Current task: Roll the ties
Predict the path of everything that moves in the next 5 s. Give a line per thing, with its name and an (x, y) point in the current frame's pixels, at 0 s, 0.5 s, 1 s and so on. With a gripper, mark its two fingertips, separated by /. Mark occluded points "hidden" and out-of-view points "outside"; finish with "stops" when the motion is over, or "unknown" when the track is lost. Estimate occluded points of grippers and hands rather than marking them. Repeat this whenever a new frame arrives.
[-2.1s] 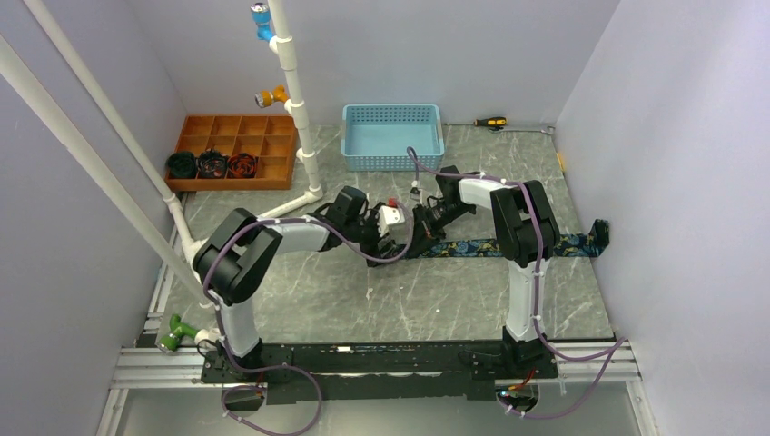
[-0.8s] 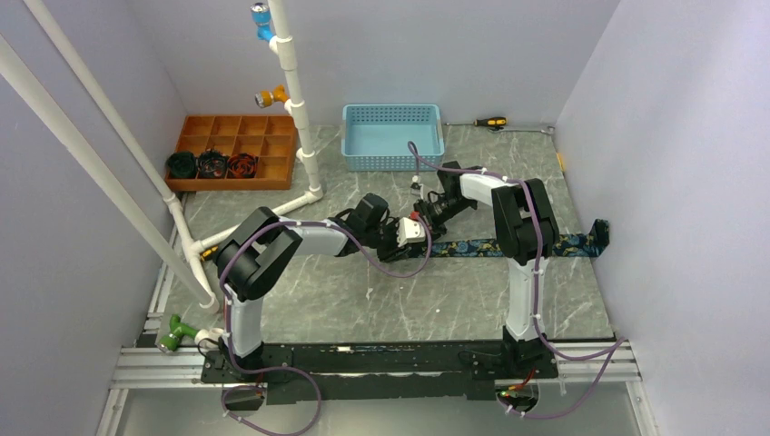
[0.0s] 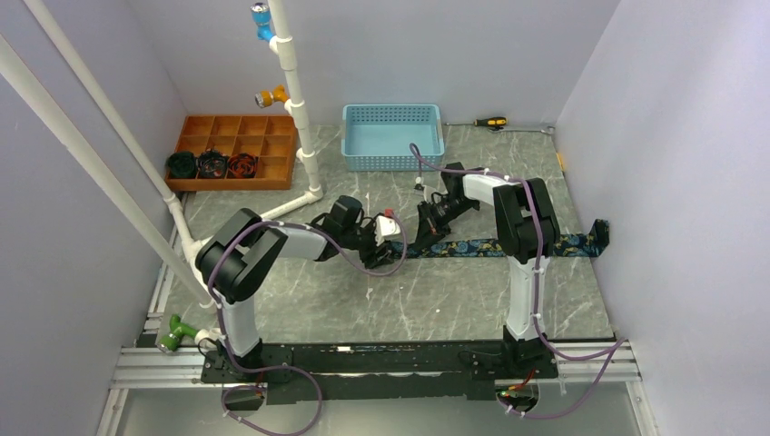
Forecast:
robot's left gripper: (390, 243)/(393, 262) (405, 246)/(407, 258) (413, 246)/(414, 257) (413, 248)/(413, 256) (413, 249)/(413, 256) (412, 250)/(413, 257) (412, 250)/(413, 257) (409, 242)/(411, 262) (413, 242)/(416, 264) (413, 250)/(413, 259) (410, 251)/(411, 259)

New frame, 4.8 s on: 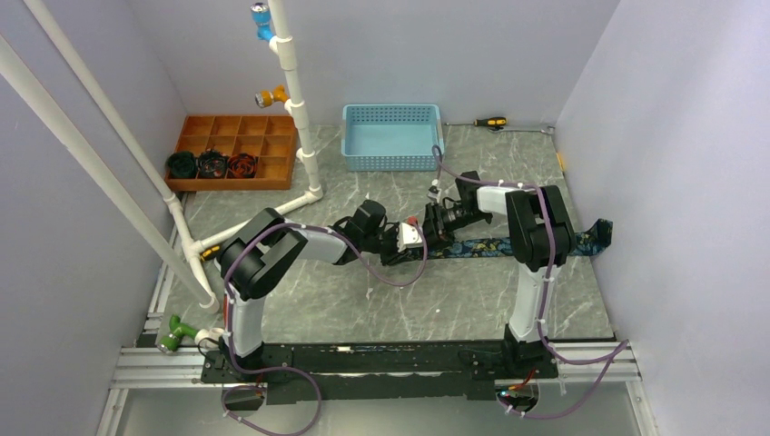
robot's left gripper: (411, 251)/(412, 259) (397, 242)/(400, 264) (404, 240)/(408, 261) (414, 250)/(416, 258) (411, 251)/(412, 258) (411, 251)/(412, 258) (408, 244)/(412, 264) (407, 244)/(411, 267) (423, 248)/(424, 256) (412, 253)/(413, 259) (411, 252)/(412, 259)

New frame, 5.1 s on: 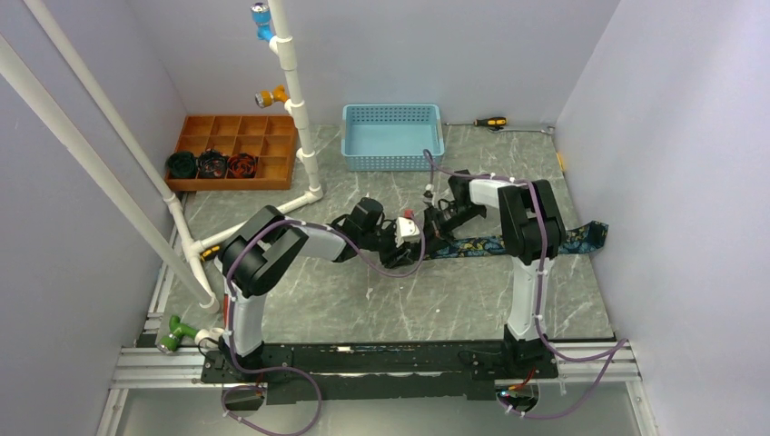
robot's left gripper: (410, 248)/(412, 263) (414, 240)/(417, 262) (424, 245)/(425, 261) (421, 245)/(422, 271) (420, 253)/(421, 263) (415, 251)/(415, 261) (415, 251)/(415, 261) (403, 246)/(405, 268) (417, 244)/(420, 266) (426, 252)/(428, 261) (419, 252)/(420, 261)

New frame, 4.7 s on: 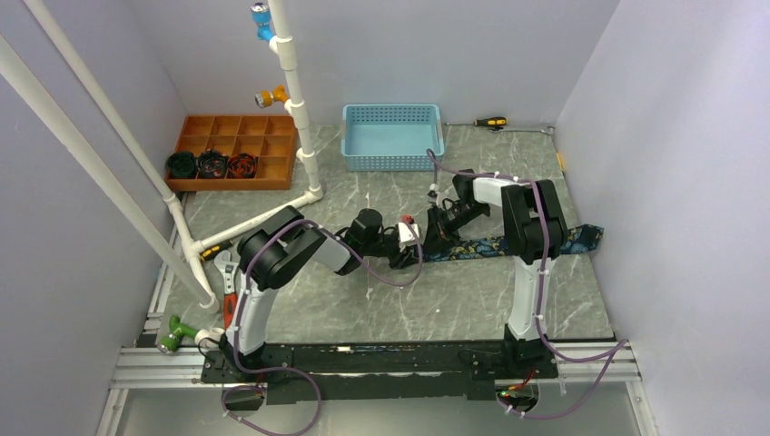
robot's left gripper: (422, 252)/(424, 261) (418, 252)/(420, 261) (417, 252)/(418, 261) (416, 248)/(417, 263) (408, 244)/(411, 268) (430, 250)/(431, 262) (424, 251)/(426, 260) (424, 250)/(425, 260) (423, 249)/(424, 261) (426, 244)/(428, 264) (429, 252)/(431, 260)

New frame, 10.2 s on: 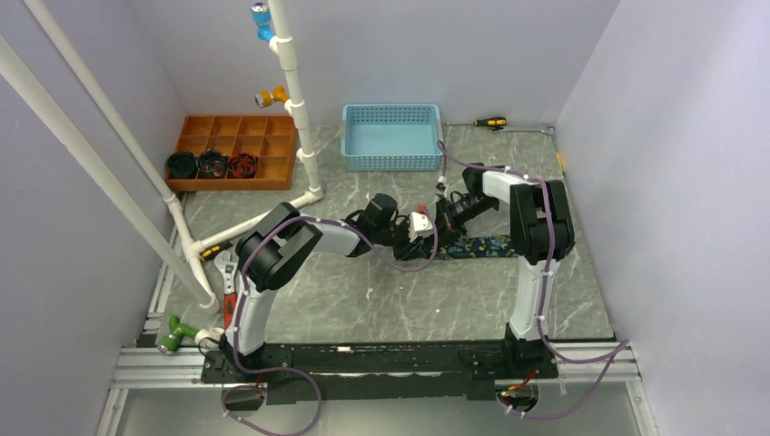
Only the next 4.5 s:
robot's left gripper: (423, 248)/(424, 256) (420, 243)/(421, 265) (427, 246)/(428, 255) (401, 247)/(403, 256) (402, 248)/(404, 258) (402, 245)/(405, 259) (405, 235)/(409, 261) (418, 240)/(424, 261) (422, 244)/(424, 255) (422, 245)/(424, 256)
robot's right gripper: (428, 247)/(428, 247) (434, 250)/(435, 251) (434, 249)/(434, 250) (414, 243)/(422, 246) (412, 237)/(421, 241) (413, 246)/(413, 246) (423, 245)/(423, 245) (424, 246)/(425, 246) (428, 246)/(433, 248) (424, 242)/(433, 247)

